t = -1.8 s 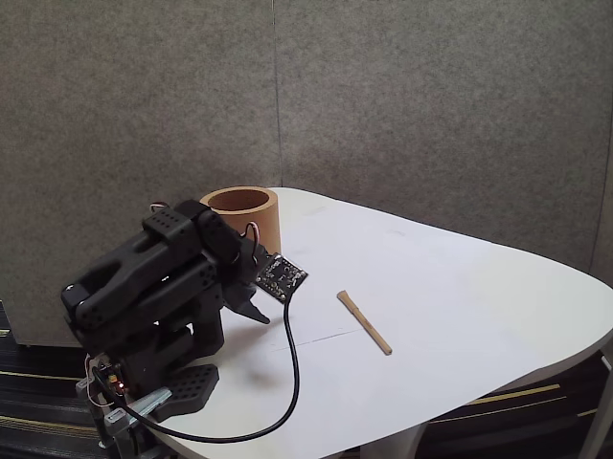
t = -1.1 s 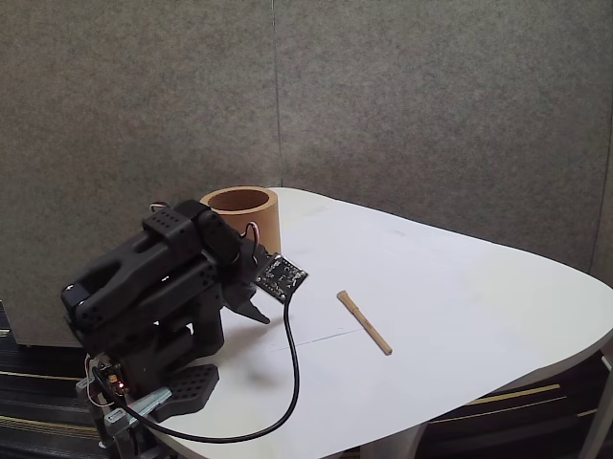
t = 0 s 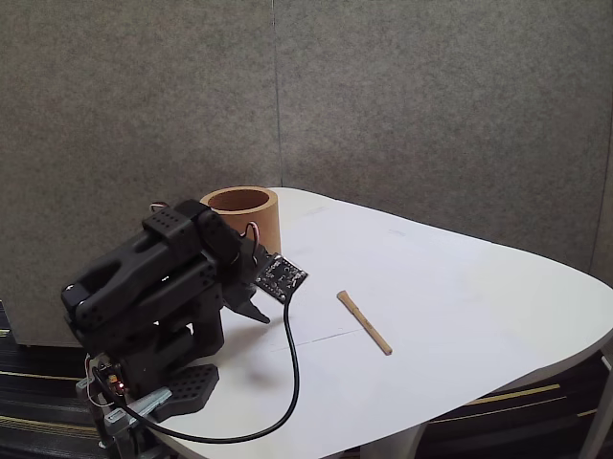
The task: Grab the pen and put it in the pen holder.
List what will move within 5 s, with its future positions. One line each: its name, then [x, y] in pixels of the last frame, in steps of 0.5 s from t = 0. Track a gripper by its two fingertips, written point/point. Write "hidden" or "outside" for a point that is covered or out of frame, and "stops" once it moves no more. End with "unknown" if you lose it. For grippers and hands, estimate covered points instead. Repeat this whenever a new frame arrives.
tan wooden pen: [364, 322] [364, 322] [364, 322] [364, 322] [364, 322] [364, 322] [364, 322] [363, 323] [357, 324] [351, 325] [351, 319]
gripper: [262, 332]/[286, 335] [275, 289]/[300, 290] [290, 223]/[315, 221] [332, 263]/[355, 270] [334, 305]/[356, 316] [342, 312]/[364, 323] [340, 319]/[364, 328] [356, 326]/[380, 335] [341, 339]/[364, 350] [340, 337]/[340, 337] [339, 338]/[340, 338]

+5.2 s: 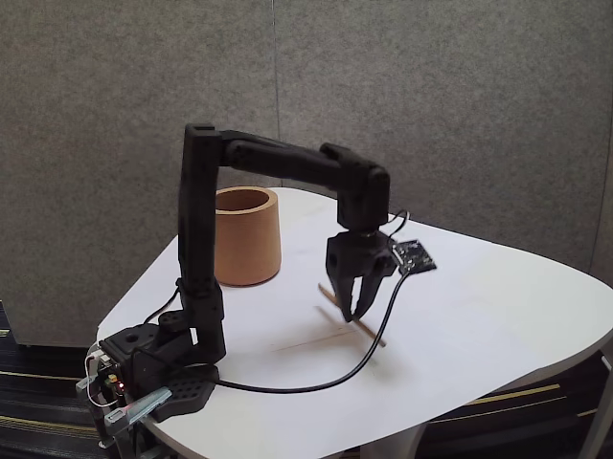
tan wooden pen: [351, 315] [414, 165] [341, 122] [278, 95] [255, 132] [244, 171] [241, 199] hidden hidden [226, 215] [226, 215]
gripper: [348, 323]/[348, 323] [407, 176]/[407, 176] [326, 83]/[326, 83] [281, 107]/[281, 107] [254, 131]/[254, 131] [248, 171]/[248, 171] [245, 188]/[245, 188] [246, 187]/[250, 155] [246, 106]/[247, 74] [327, 94]/[341, 63] [301, 247]/[335, 249]

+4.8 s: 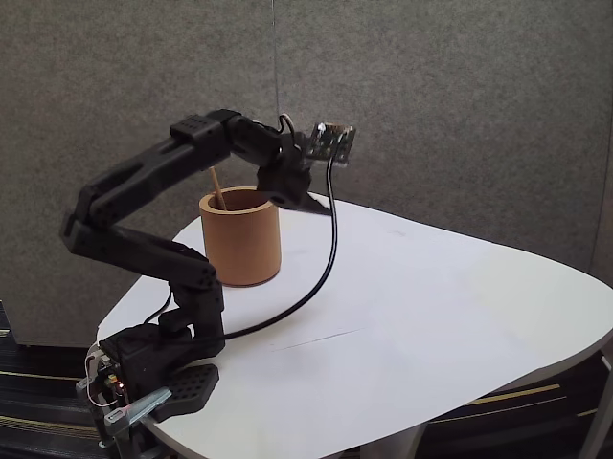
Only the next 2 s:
gripper: [334, 212]/[368, 202] [283, 297]/[315, 303] [263, 334]/[295, 343] stops

